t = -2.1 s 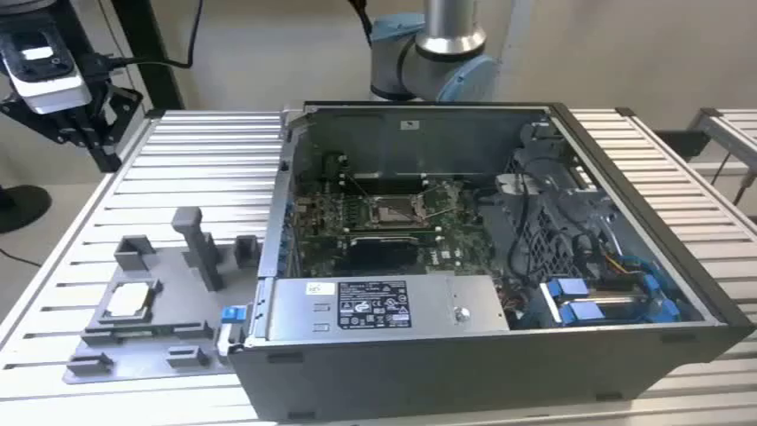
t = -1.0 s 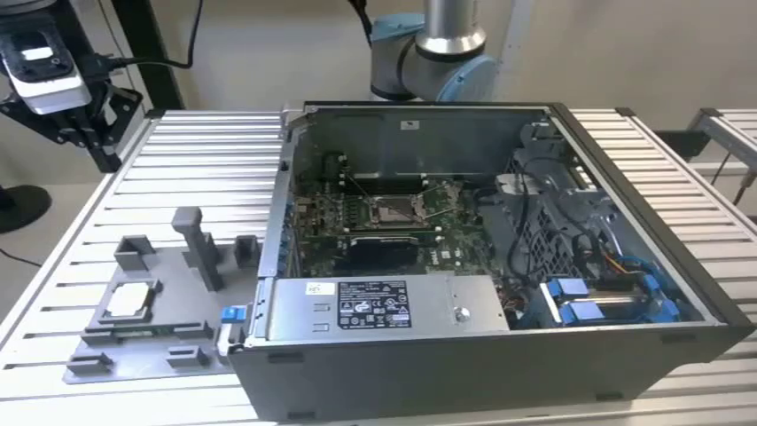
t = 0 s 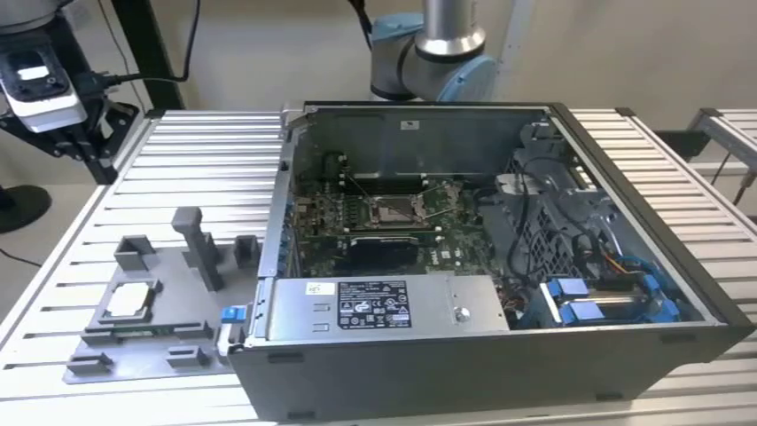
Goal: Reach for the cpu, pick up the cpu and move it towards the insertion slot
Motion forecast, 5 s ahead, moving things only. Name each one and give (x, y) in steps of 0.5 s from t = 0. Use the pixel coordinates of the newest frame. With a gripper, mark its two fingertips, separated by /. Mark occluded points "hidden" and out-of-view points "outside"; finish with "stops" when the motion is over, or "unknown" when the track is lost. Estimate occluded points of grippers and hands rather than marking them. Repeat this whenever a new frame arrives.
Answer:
gripper: (102, 176)/(102, 176) (100, 190)/(100, 190) (100, 201)/(100, 201) (100, 208)/(100, 208) (101, 215)/(101, 215) (103, 222)/(103, 222) (103, 229)/(103, 229) (102, 237)/(102, 237) stops

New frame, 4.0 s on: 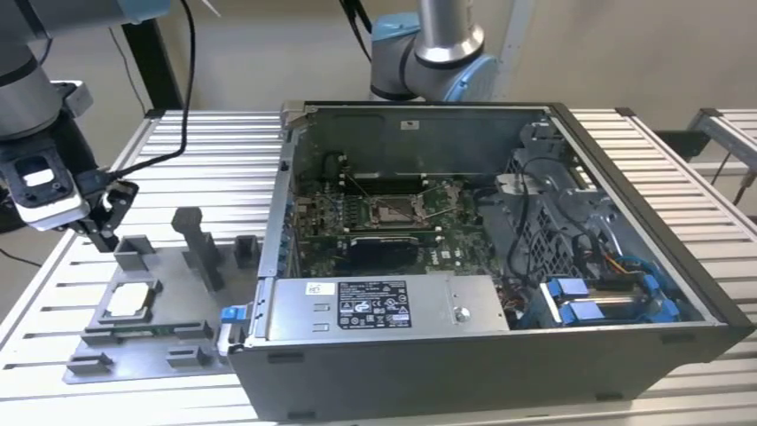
gripper: (101, 243)/(101, 243) (101, 243)/(101, 243) (101, 243)/(101, 243) (101, 243)/(101, 243) (101, 243)/(101, 243) (101, 243)/(101, 243) (136, 236)/(57, 237) (137, 244)/(58, 246) (136, 255)/(57, 256) (137, 261)/(59, 263) (140, 266)/(63, 267)

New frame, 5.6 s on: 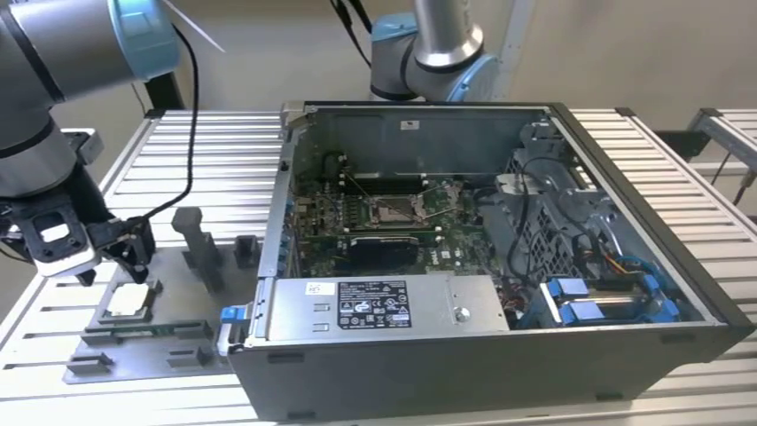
gripper: (142, 271)/(66, 273) (144, 275)/(69, 277) (145, 280)/(72, 282) (147, 283)/(74, 285) (148, 286)/(76, 288) (149, 288)/(78, 290) (151, 290)/(79, 292) (151, 291)/(80, 294) (151, 292)/(80, 294) (120, 298)/(120, 298) (119, 296)/(119, 296)

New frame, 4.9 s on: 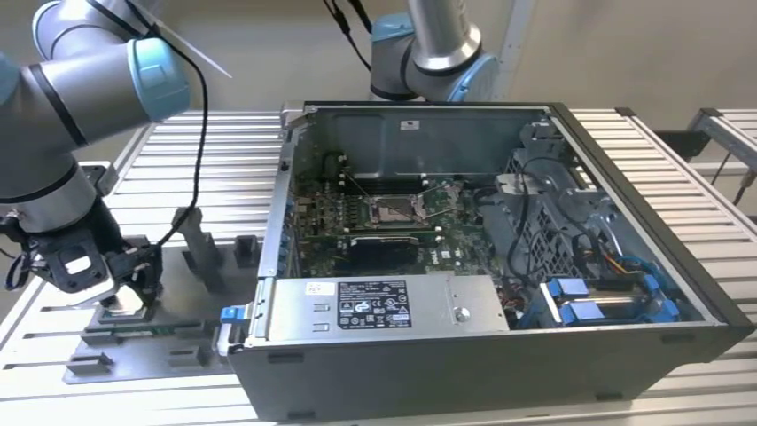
square silver CPU: (128, 299) (119, 289) (111, 279) (103, 270) (96, 262) (87, 251) (79, 241) (75, 236) stops
gripper: (120, 297)/(120, 297) (113, 288)/(113, 288) (106, 278)/(106, 278) (100, 269)/(100, 269) (96, 261)/(96, 261) (87, 249)/(87, 249) (79, 237)/(79, 237) (77, 234)/(77, 234) stops

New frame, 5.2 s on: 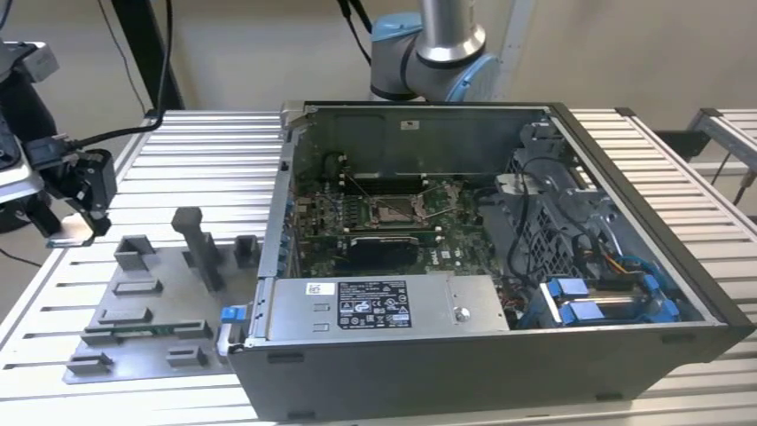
square silver CPU: (71, 231) (63, 221) (58, 214) (53, 209) (52, 207) (51, 205) (50, 204) (43, 197) (35, 188) (28, 180) (28, 180)
gripper: (74, 229)/(74, 229) (68, 220)/(68, 220) (62, 211)/(62, 211) (60, 207)/(60, 207) (58, 206)/(58, 206) (58, 205)/(58, 205) (57, 203)/(57, 203) (53, 197)/(53, 197) (45, 185)/(45, 185) (40, 178)/(40, 178) (40, 178)/(40, 178)

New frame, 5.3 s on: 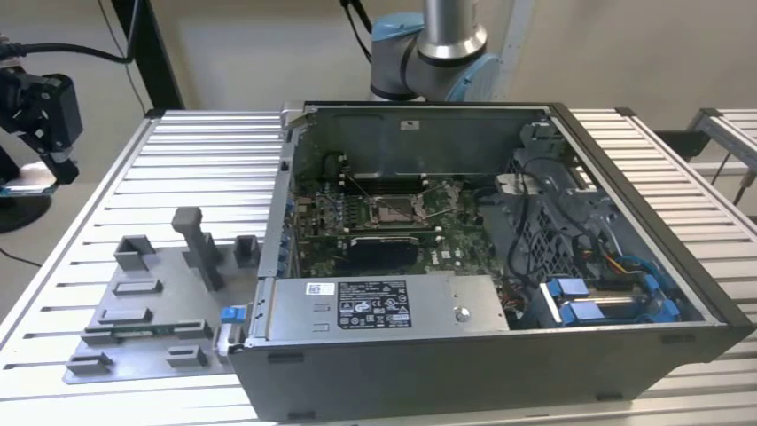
square silver CPU: (28, 180) (32, 180) (37, 180) (44, 179) (51, 179) (58, 179) (67, 178) (75, 177) (83, 177) (92, 177) (100, 176)
gripper: (40, 178)/(40, 178) (42, 178)/(42, 178) (48, 178)/(48, 178) (54, 178)/(54, 178) (61, 178)/(61, 178) (69, 178)/(69, 178) (77, 178)/(77, 178) (86, 178)/(86, 178) (94, 178)/(94, 178) (103, 178)/(103, 178) (111, 178)/(111, 178)

